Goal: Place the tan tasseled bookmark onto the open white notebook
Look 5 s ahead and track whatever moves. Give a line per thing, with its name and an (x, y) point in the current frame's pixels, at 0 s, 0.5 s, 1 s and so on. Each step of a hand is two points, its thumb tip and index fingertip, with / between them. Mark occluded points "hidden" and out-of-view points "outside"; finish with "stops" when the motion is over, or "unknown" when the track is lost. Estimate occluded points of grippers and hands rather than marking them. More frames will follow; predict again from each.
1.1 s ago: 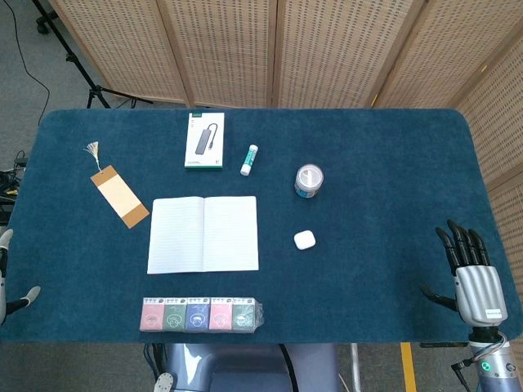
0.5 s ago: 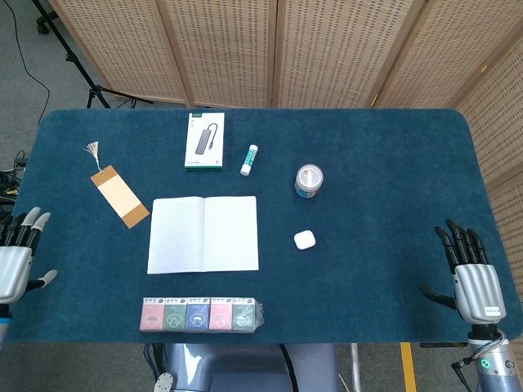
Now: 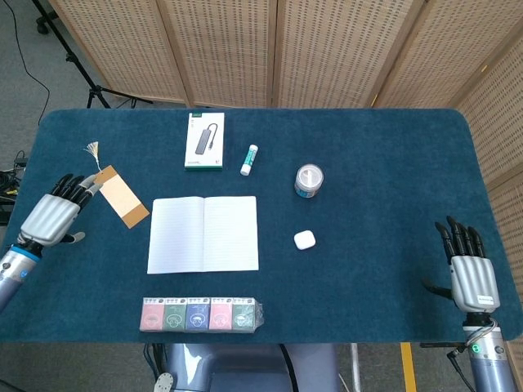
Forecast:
tan tasseled bookmark: (119, 195) (119, 195) (119, 195) (119, 195) (119, 195) (117, 195) (120, 180) (163, 170) (219, 197) (216, 221) (215, 231)
left robot hand: (83, 235)/(101, 185) (101, 217)/(122, 171) (109, 219)/(130, 178) (113, 216)/(131, 182) (114, 214)/(133, 182) (114, 213)/(134, 182) (116, 197)/(135, 168) (157, 186)/(178, 168) (211, 211)/(235, 196) (210, 232)/(234, 219) (208, 243)/(233, 232)
right robot hand: (423, 283)/(436, 224) (424, 281)/(436, 221) (427, 279)/(440, 221) (426, 279)/(439, 221) (428, 278)/(442, 221) (429, 278)/(443, 221) (430, 279)/(444, 222) (431, 280)/(445, 222) stops

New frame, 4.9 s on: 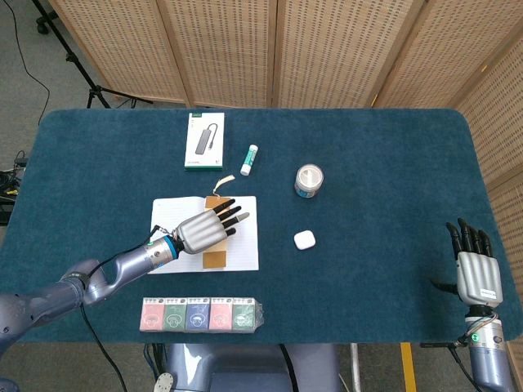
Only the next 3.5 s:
left robot hand: (208, 243)/(234, 232) (206, 244)/(232, 233) (205, 245)/(231, 233) (205, 245)/(230, 234) (205, 244)/(232, 232) (204, 243)/(233, 229) (178, 233)/(212, 197) (87, 255)/(78, 199)

